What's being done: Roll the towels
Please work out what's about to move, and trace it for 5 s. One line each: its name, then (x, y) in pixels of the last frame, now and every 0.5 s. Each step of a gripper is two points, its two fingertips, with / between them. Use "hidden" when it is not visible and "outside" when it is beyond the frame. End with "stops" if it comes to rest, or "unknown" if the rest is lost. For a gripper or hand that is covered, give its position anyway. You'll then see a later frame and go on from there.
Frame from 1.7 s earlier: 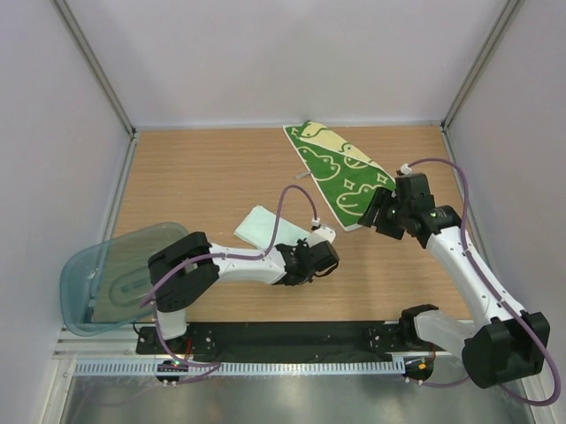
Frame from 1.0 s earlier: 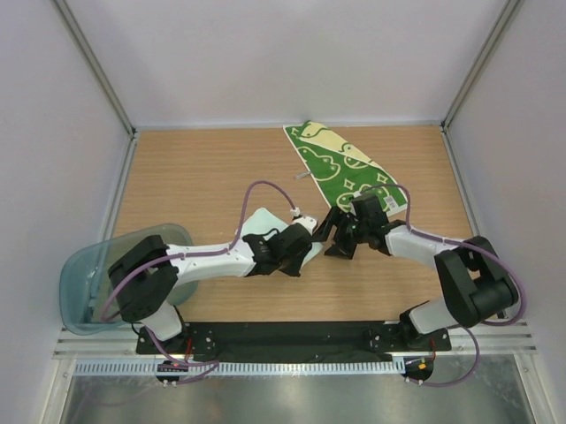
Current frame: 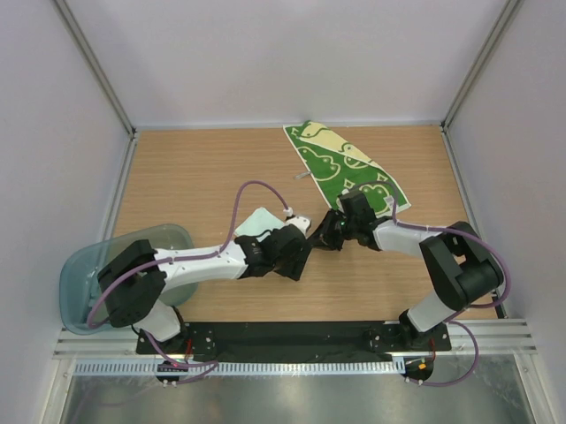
pale mint towel: (275, 237) (274, 237) (274, 238) (274, 239) (275, 241) (277, 242) (280, 246) (272, 244) (267, 243) (264, 242) (263, 239)
robot's left gripper: (283, 261)/(301, 270) (294, 265)/(310, 275) (290, 267)/(305, 277) (290, 271)/(297, 276) (292, 272)/(292, 273) (292, 271)/(292, 271) (296, 271)/(296, 271) (284, 271)/(284, 271) (278, 269)/(279, 269) (278, 268)/(278, 268) (268, 269)/(273, 267)
robot's right gripper: (305, 243)/(307, 244) (306, 246)/(307, 247) (304, 246)/(305, 247) (305, 244)/(306, 245) (305, 247)/(306, 248) (307, 235)/(321, 245) (314, 223)/(325, 228) (304, 238)/(305, 238) (286, 245)/(286, 245) stops

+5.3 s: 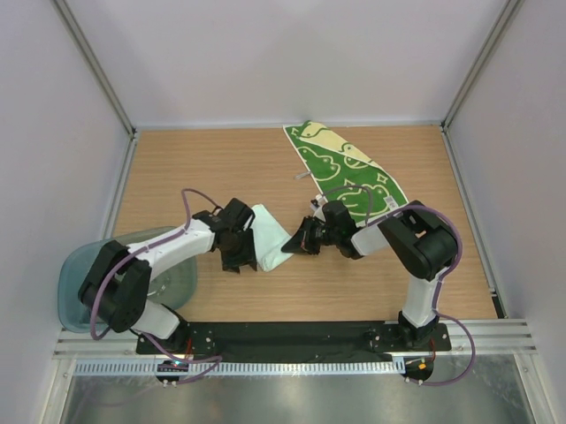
robot's left gripper: (241, 271)/(255, 268) (272, 254)/(285, 259) (275, 259)/(285, 263) (271, 257)/(280, 261) (271, 257)/(281, 261) (274, 261)/(284, 264) (279, 266)/(289, 267) (276, 267)/(288, 269) (273, 268)/(285, 272) (274, 266)/(287, 270) (282, 264)/(282, 264)
robot's right gripper: (284, 249)/(284, 249) (284, 248)/(284, 248) (286, 249)/(286, 249) (286, 247)/(286, 247) (299, 237)/(299, 237) (300, 239)/(311, 244) (292, 252)/(302, 258) (294, 256)/(296, 257) (291, 249)/(293, 250) (289, 244)/(291, 245) (294, 239)/(299, 242)

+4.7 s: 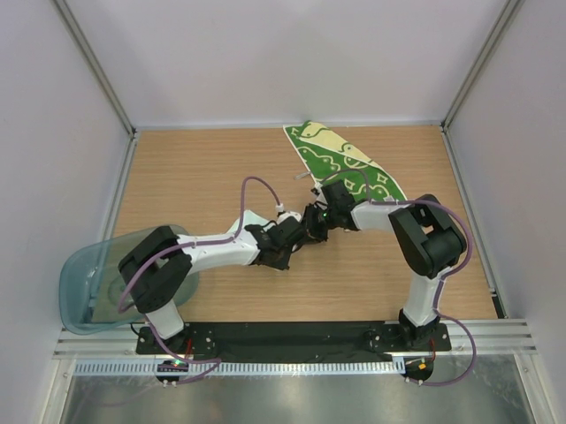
pale mint towel: (264, 239) (278, 246) (289, 260) (288, 261) (284, 259) (284, 259) (285, 257) (289, 253) (295, 254) stops
robot's left gripper: (277, 265)/(279, 266) (291, 269)/(292, 269) (311, 287)/(311, 287) (300, 286)/(300, 286) (300, 276)/(300, 276) (301, 275)/(301, 275) (296, 276)/(301, 272) (291, 261)/(304, 260) (294, 263)/(309, 268) (297, 274)/(309, 280) (305, 277)/(306, 277)
robot's right gripper: (292, 242)/(294, 242) (309, 231)/(321, 238) (331, 217)/(348, 224) (328, 240)/(342, 248) (312, 263)/(325, 268) (308, 261)/(316, 263) (310, 256)/(312, 257) (312, 254)/(315, 254) (314, 256)/(316, 257) stops

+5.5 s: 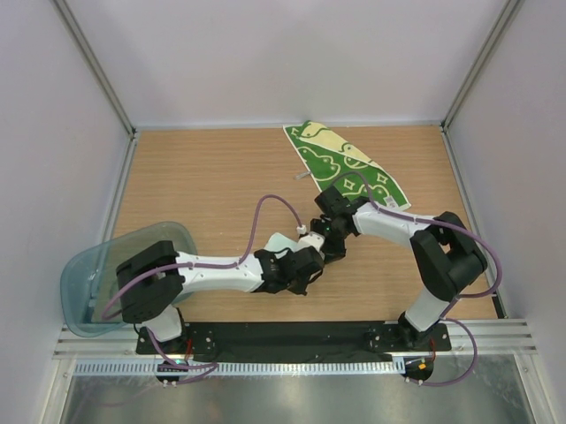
pale mint towel: (292, 258) (294, 258) (295, 259) (290, 258) (283, 256) (278, 258) (276, 259) (275, 259) (276, 258) (281, 258) (285, 260)
robot's left gripper: (302, 282)/(304, 283) (302, 281)/(303, 281) (298, 282)/(299, 283) (295, 278)/(296, 278) (293, 272)/(294, 271) (286, 280)/(287, 279) (286, 279)/(287, 279) (286, 279)/(287, 278) (276, 276)/(285, 269) (276, 259)/(291, 259) (286, 274)/(300, 281)
robot's right gripper: (311, 260)/(324, 262) (315, 257)/(327, 258) (330, 251)/(330, 251) (340, 245)/(347, 246) (321, 249)/(335, 253) (307, 250)/(319, 255) (293, 257)/(304, 260) (288, 258)/(293, 260) (290, 258)/(293, 260) (292, 259)/(296, 260) (296, 261)/(300, 262)

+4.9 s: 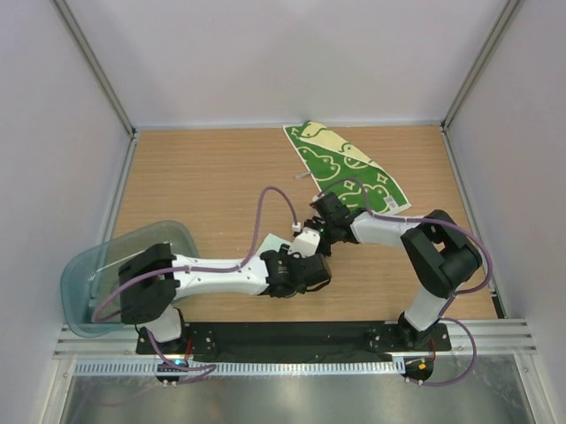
pale mint towel: (285, 259) (284, 261) (283, 260) (289, 258) (295, 261) (301, 264) (305, 266) (305, 268) (300, 267) stops
robot's left gripper: (284, 271)/(299, 277) (290, 275)/(305, 283) (289, 274)/(300, 280) (293, 273)/(297, 275) (300, 279)/(304, 281) (303, 280)/(307, 282) (305, 285)/(309, 286) (304, 284)/(308, 283) (298, 280)/(301, 278) stops
robot's right gripper: (295, 260)/(300, 261) (296, 261)/(301, 263) (297, 262)/(301, 263) (299, 260)/(311, 263) (308, 260)/(323, 261) (325, 253)/(340, 254) (347, 243)/(362, 244) (339, 240)/(356, 243) (320, 255)/(334, 261) (307, 260)/(321, 266) (306, 262)/(311, 264)

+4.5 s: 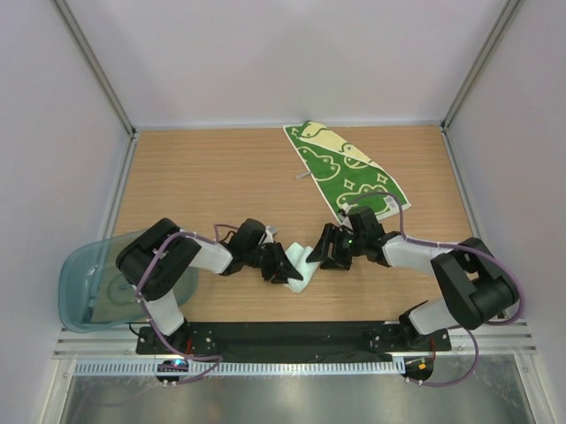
robot's left gripper: (298, 280)/(301, 278) (298, 280)/(301, 277) (287, 275)/(298, 272) (295, 269)/(308, 273) (291, 278)/(303, 284) (291, 279)/(304, 285) (296, 279)/(301, 282) (301, 280)/(306, 281) (295, 275)/(299, 273) (291, 273)/(293, 269) (290, 270)/(292, 266)
robot's right gripper: (307, 260)/(321, 266) (306, 262)/(311, 264) (307, 260)/(312, 262) (307, 261)/(312, 263) (307, 262)/(312, 264) (307, 262)/(312, 264) (307, 258)/(319, 263) (334, 215)/(352, 224) (331, 238)/(345, 247) (312, 249)/(325, 255) (295, 253)/(308, 257)

